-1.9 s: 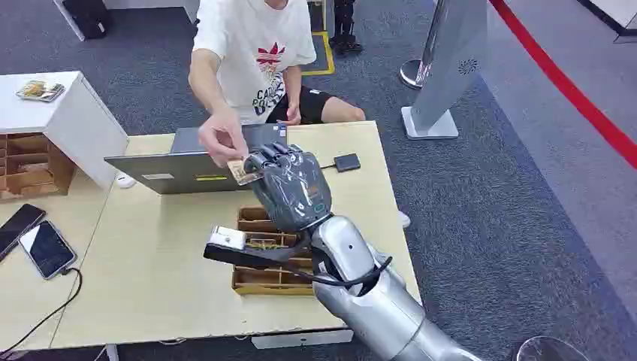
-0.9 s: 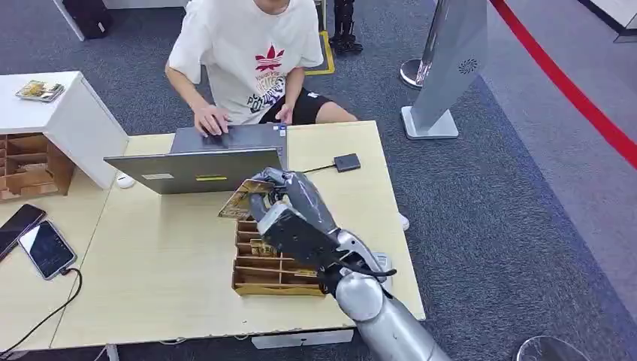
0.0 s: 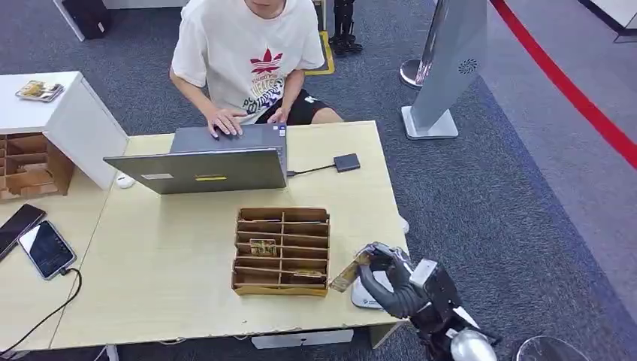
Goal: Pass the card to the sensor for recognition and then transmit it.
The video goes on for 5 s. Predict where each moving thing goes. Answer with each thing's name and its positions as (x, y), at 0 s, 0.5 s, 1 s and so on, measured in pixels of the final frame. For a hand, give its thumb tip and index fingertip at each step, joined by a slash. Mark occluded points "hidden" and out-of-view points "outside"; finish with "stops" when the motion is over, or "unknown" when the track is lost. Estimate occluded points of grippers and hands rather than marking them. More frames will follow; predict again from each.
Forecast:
small gold-brown card: (349, 272) (369, 279) (351, 259) (352, 273) (358, 273) (366, 272) (373, 270) stops
robot hand: (362, 267)/(362, 252) (378, 278)/(379, 262) (359, 258)/(357, 243) (359, 269)/(356, 256) (364, 269)/(358, 256) (372, 271)/(367, 256) (379, 273)/(375, 256) stops
human hand on the left: (246, 114)/(240, 133) (244, 113)/(237, 130) (239, 115)/(235, 134) (237, 116)/(234, 137) (241, 115)/(239, 136) (239, 113)/(237, 133) (238, 111)/(236, 130) (235, 109)/(231, 127) (235, 115)/(228, 130) (254, 70)/(254, 71) (271, 35)/(276, 24)

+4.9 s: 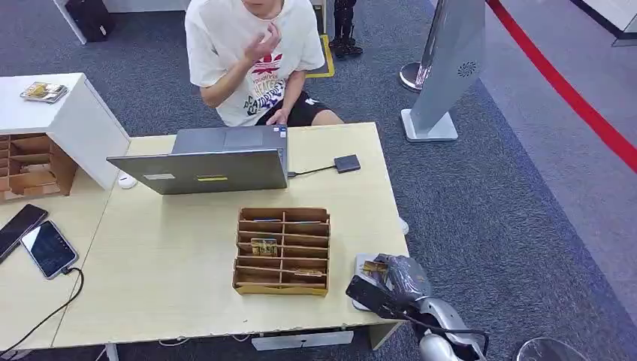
human hand on the left: (270, 35)/(275, 25) (274, 33)/(279, 21) (279, 31)/(283, 17) (280, 27)/(284, 13) (274, 26)/(279, 12) (268, 27)/(273, 11) (270, 49)/(276, 41) (267, 81)/(270, 86) (256, 108)/(253, 127) (242, 112)/(237, 130) (223, 122)/(215, 138)
human hand on the right: (268, 123)/(277, 127) (276, 122)/(284, 126) (285, 120)/(290, 126) (286, 120)/(292, 126) (277, 121)/(284, 127) (270, 123)/(279, 128) stops

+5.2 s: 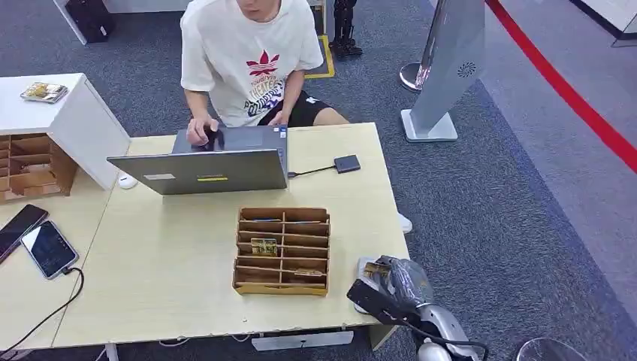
small gold-brown card: (376, 272) (382, 233) (387, 208) (342, 161) (299, 99) (317, 76) (324, 76) (326, 85) (309, 102) (267, 101) (265, 121)
robot hand: (382, 276)/(378, 260) (391, 237)/(395, 223) (400, 213)/(402, 200) (355, 163)/(354, 149) (308, 98)/(306, 80) (322, 76)/(326, 55) (327, 76)/(332, 55) (329, 86)/(333, 65) (311, 121)/(318, 87) (268, 183)/(295, 105) (271, 212)/(301, 139)
human hand on the left: (215, 127)/(206, 141) (219, 130)/(212, 140) (237, 121)/(233, 133) (241, 120)/(237, 138) (243, 116)/(238, 137) (239, 117)/(235, 137) (275, 99)/(275, 112) (312, 85)/(315, 93) (304, 104)/(304, 112) (269, 96)/(266, 103) (262, 117)/(259, 124)
human hand on the right: (269, 124)/(278, 128) (277, 122)/(284, 127) (271, 122)/(279, 126) (266, 122)/(276, 126) (269, 122)/(277, 126) (268, 122)/(277, 126) (270, 121)/(278, 125) (274, 119)/(281, 124) (282, 116)/(286, 124) (277, 116)/(284, 124) (275, 119)/(282, 125)

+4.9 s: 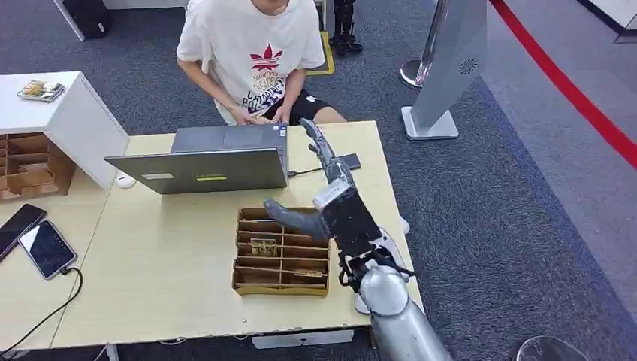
small gold-brown card: (262, 121) (276, 121) (288, 120) (289, 119) (280, 120) (272, 122) (267, 122) (268, 122) (275, 121) (283, 120) (288, 120)
yellow hotel card: hidden hidden (305, 223) hidden hidden hidden hidden (305, 223) (308, 223) (311, 223) (320, 210)
robot hand: (267, 203)/(303, 121) (285, 247)/(296, 210) (288, 272)/(278, 247) (276, 265)/(261, 220) (278, 253)/(268, 216) (280, 240)/(275, 211) (289, 236)/(285, 206) (303, 230)/(301, 205) (308, 230)/(307, 209) (314, 229)/(314, 212) (326, 220)/(326, 205)
human hand on the left: (259, 117)/(257, 124) (276, 116)/(269, 124) (288, 115)/(279, 123) (289, 114)/(279, 122) (281, 115)/(270, 123) (274, 117)/(261, 124) (268, 118)/(255, 125) (271, 119)/(256, 125) (279, 118)/(265, 124) (287, 117)/(274, 123) (288, 117)/(276, 123)
human hand on the right: (273, 120)/(280, 125) (285, 118)/(291, 124) (293, 115)/(299, 123) (292, 113)/(298, 122) (283, 115)/(291, 122) (274, 117)/(283, 123) (267, 118)/(278, 123) (267, 119)/(279, 123) (277, 117)/(286, 123) (287, 116)/(292, 123) (291, 115)/(294, 123)

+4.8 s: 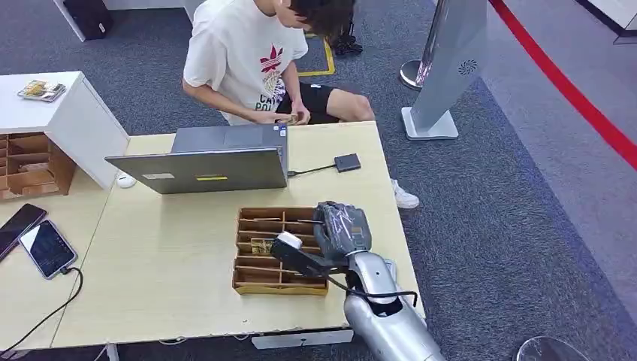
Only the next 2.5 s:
yellow hotel card: (314, 222) (330, 192) (346, 162) (351, 138) (317, 141) (296, 143)
robot hand: (317, 228)/(317, 214) (338, 207)/(339, 192) (359, 186)/(361, 169) (369, 165)/(370, 149) (336, 149)/(326, 143) (317, 140)/(301, 139)
human hand on the left: (292, 117)/(280, 123) (283, 118)/(270, 124) (275, 119)/(261, 125) (265, 116)/(252, 123) (248, 100)/(243, 107) (239, 91)/(238, 98)
human hand on the right: (294, 115)/(297, 123) (286, 116)/(291, 123) (279, 118)/(286, 124) (274, 119)/(282, 125) (278, 119)/(285, 125) (281, 120)/(287, 126)

